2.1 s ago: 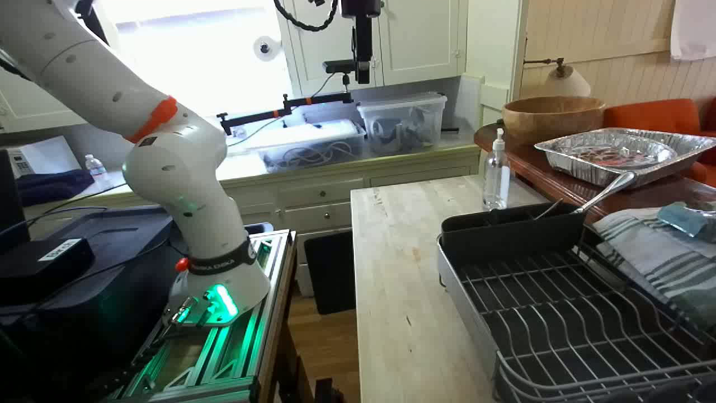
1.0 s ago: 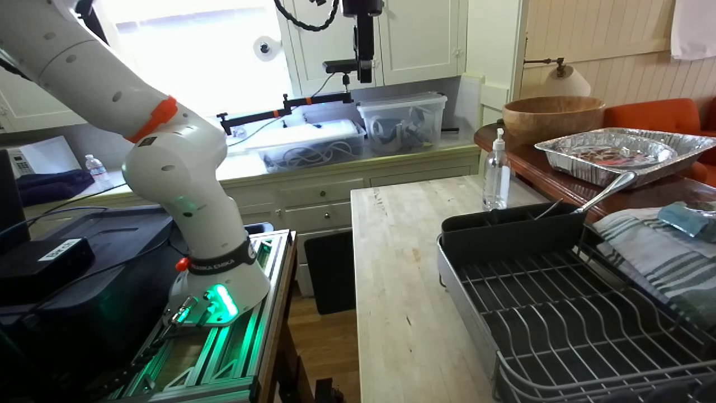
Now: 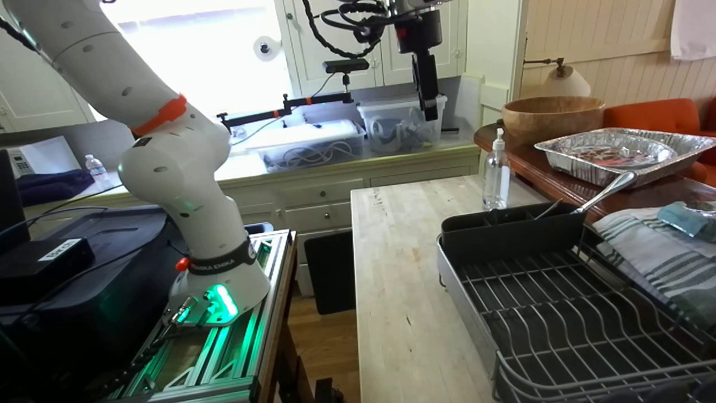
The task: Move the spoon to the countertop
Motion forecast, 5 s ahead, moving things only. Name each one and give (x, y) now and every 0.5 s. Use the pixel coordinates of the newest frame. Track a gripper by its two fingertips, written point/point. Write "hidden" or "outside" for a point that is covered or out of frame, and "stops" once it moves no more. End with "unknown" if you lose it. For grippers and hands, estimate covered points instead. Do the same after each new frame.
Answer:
gripper: (433, 120)/(427, 111) (434, 122)/(428, 112) (457, 131)/(445, 118) (473, 159)/(459, 138) (483, 193)/(468, 169) (487, 202)/(473, 176) (497, 203)/(482, 177) (498, 215)/(482, 188) (501, 223)/(485, 195) (500, 220)/(492, 208) (498, 216)/(497, 214)

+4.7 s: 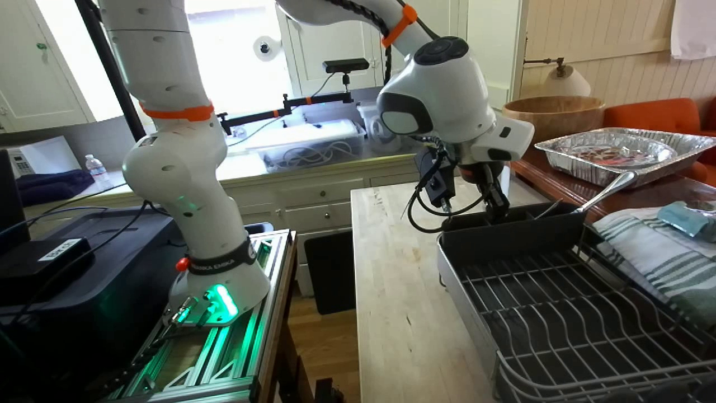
small metal spoon: (497, 234) (500, 225) (504, 208) (504, 180) (486, 160) (462, 168) (448, 188) (454, 207) (472, 204) (480, 206) (486, 208)
gripper: (499, 217)/(495, 211) (498, 215)/(497, 214) (508, 195)/(507, 194) (509, 166)/(508, 165) (488, 142)/(486, 141) (463, 152)/(461, 151) (451, 175)/(450, 174) (456, 194)/(455, 193) (472, 190)/(471, 189) (486, 186)/(485, 186) (483, 196)/(482, 196)

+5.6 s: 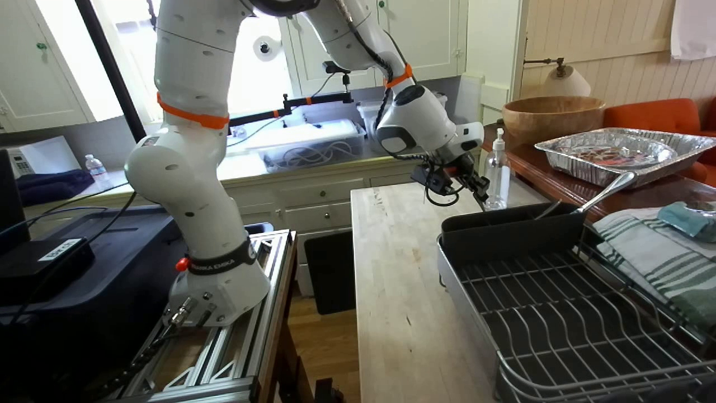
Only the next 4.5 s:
gripper: (484, 198)/(483, 198) (481, 202)/(480, 201) (465, 229)/(464, 229) (458, 244)/(457, 243) (459, 240)/(457, 239) (467, 231)/(453, 222) (471, 214)/(450, 202) (467, 193)/(449, 180) (458, 178)/(442, 165) (455, 164)/(440, 151)

